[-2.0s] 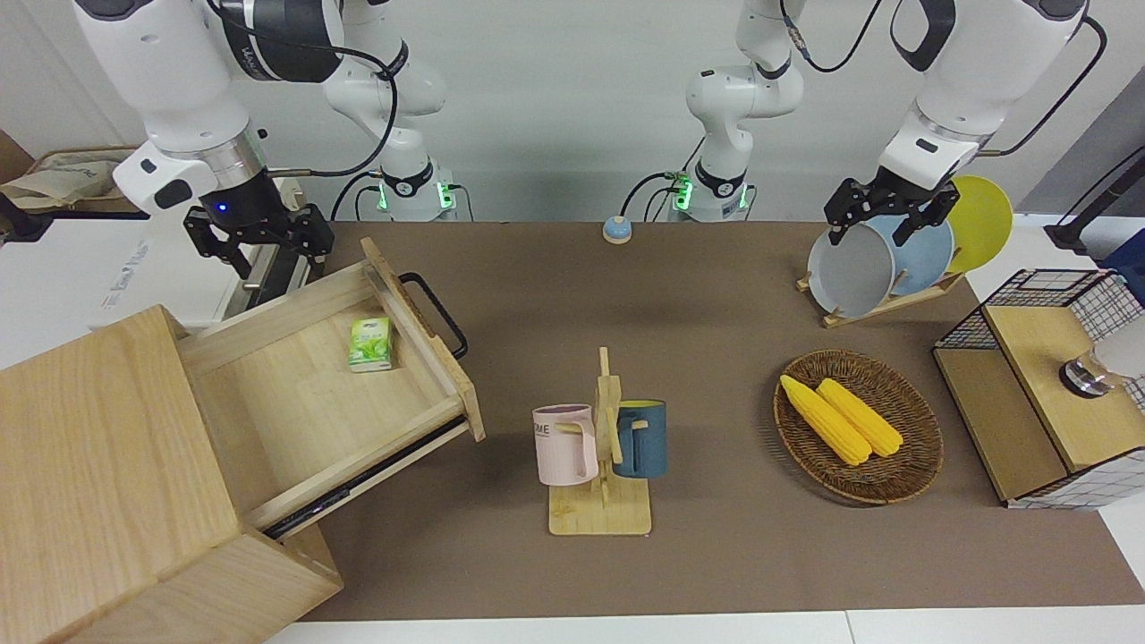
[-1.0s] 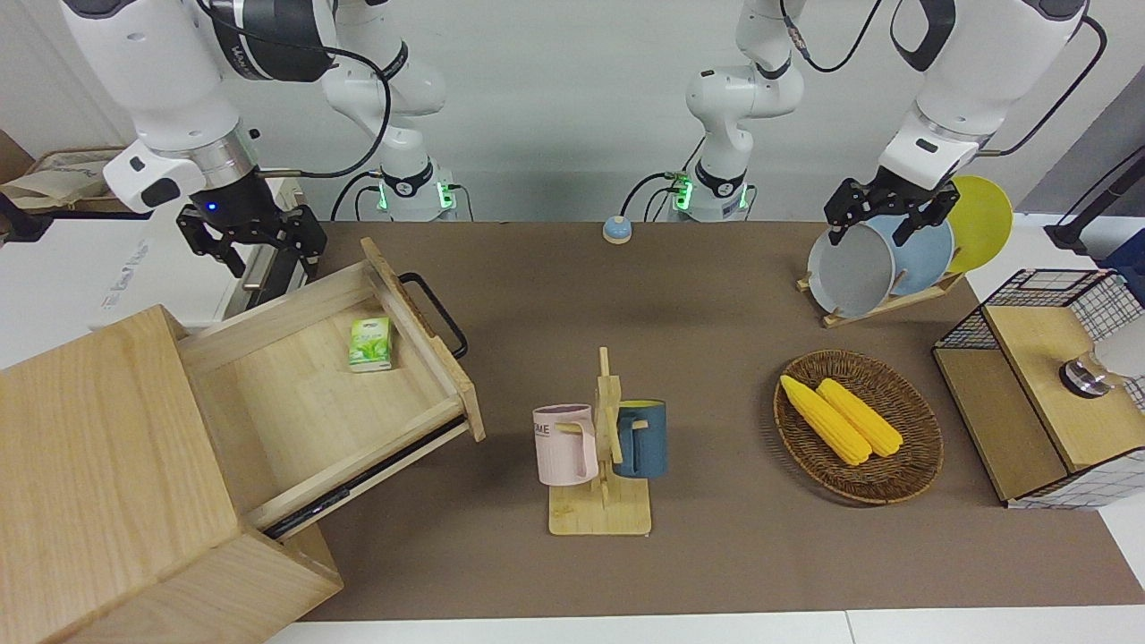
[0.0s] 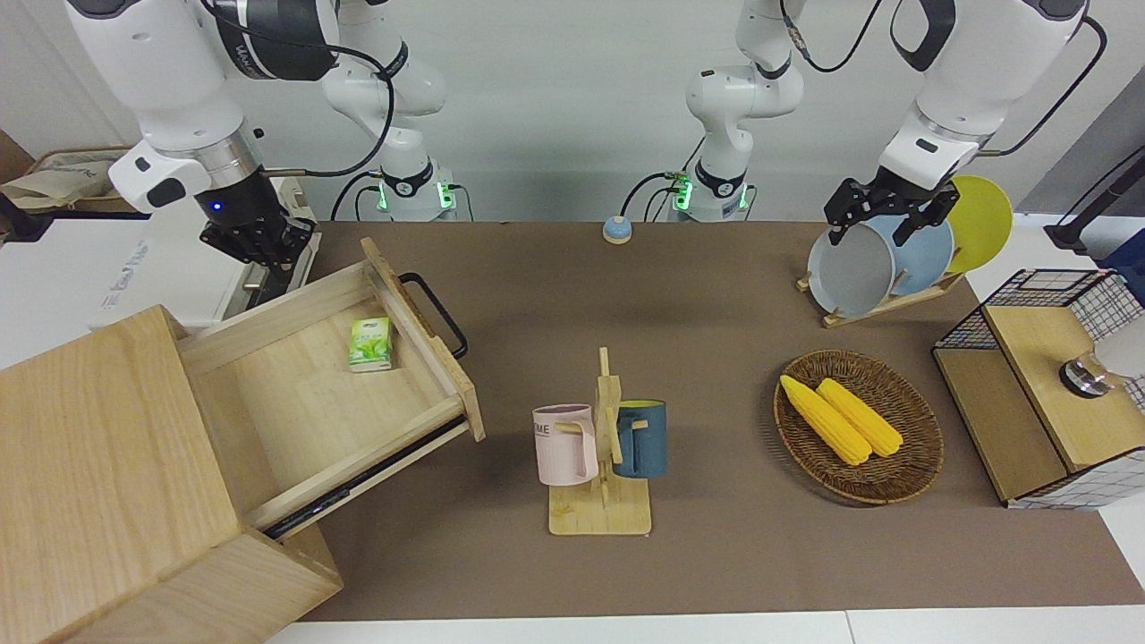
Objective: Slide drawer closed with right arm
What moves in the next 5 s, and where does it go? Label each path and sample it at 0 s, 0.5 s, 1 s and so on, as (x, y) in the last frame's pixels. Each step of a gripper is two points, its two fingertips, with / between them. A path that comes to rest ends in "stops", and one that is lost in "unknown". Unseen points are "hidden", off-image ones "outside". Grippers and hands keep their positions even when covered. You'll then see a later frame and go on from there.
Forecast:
wooden drawer with black handle: (317, 388) (317, 388) (317, 388) (317, 388) (317, 388) (317, 388) (317, 388) (317, 388) (315, 389) (299, 397) (266, 414)
small green box: (370, 343) (370, 343) (370, 343) (370, 343) (370, 343) (370, 343) (370, 343) (370, 343) (368, 344) (352, 352) (320, 367)
left gripper: (275, 279)/(283, 279) (284, 252)/(292, 252) (312, 212)/(318, 212) (380, 187)/(385, 187) (471, 224)/(478, 224) (487, 258)/(494, 257) (492, 292)/(499, 289) (495, 320)/(502, 316) (485, 332)/(492, 328) (458, 352)/(465, 348) (425, 366)/(432, 363)

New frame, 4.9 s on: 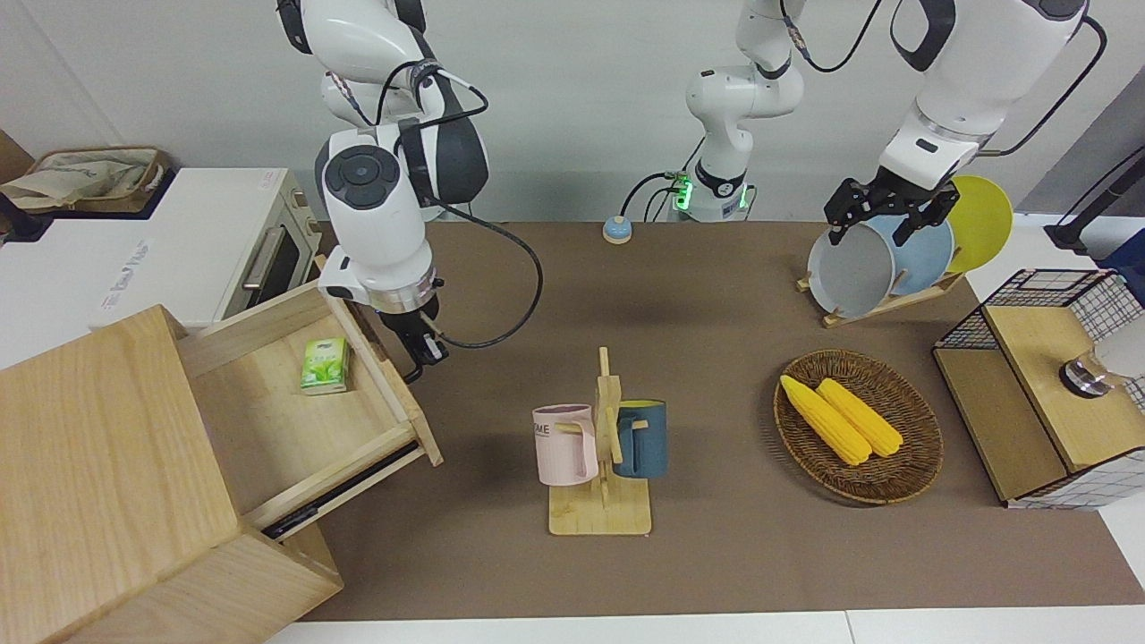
wooden drawer with black handle: (270, 411) (235, 428) (165, 465) (136, 479) (126, 483) stops
small green box: (324, 365) (291, 382) (220, 417) hidden hidden hidden hidden hidden hidden hidden hidden
left gripper: (429, 365)/(436, 361) (394, 375)/(401, 371) (313, 385)/(320, 381) (284, 393)/(291, 389) (283, 394)/(290, 391) (296, 393)/(303, 390) (309, 392)/(317, 388) (369, 329)/(376, 329) (369, 267)/(376, 267) (350, 240)/(358, 240) (347, 238)/(358, 238)

